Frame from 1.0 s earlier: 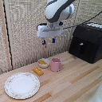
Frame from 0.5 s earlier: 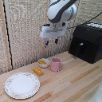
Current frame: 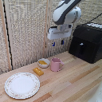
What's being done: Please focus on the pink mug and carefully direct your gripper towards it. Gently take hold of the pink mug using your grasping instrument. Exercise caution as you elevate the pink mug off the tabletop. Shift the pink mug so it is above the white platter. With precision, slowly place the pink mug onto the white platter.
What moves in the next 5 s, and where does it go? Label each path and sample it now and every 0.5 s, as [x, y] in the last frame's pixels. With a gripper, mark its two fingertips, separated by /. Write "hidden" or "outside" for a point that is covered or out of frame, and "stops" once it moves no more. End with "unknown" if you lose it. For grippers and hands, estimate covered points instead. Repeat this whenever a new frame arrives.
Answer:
pink mug: [56, 65] [56, 65] [56, 65] [56, 65] [56, 64] [56, 59] [53, 52] [46, 51] [38, 56] [29, 66] [24, 72]
gripper: [63, 44]/[55, 45] [66, 51]/[58, 53] [65, 59]/[57, 61] [64, 63]/[57, 65] [62, 63]/[59, 64] [60, 58]/[60, 58] [60, 47]/[59, 47] [51, 46]/[50, 46] [40, 52]/[40, 52] [30, 62]/[30, 62] [28, 72]/[27, 72]

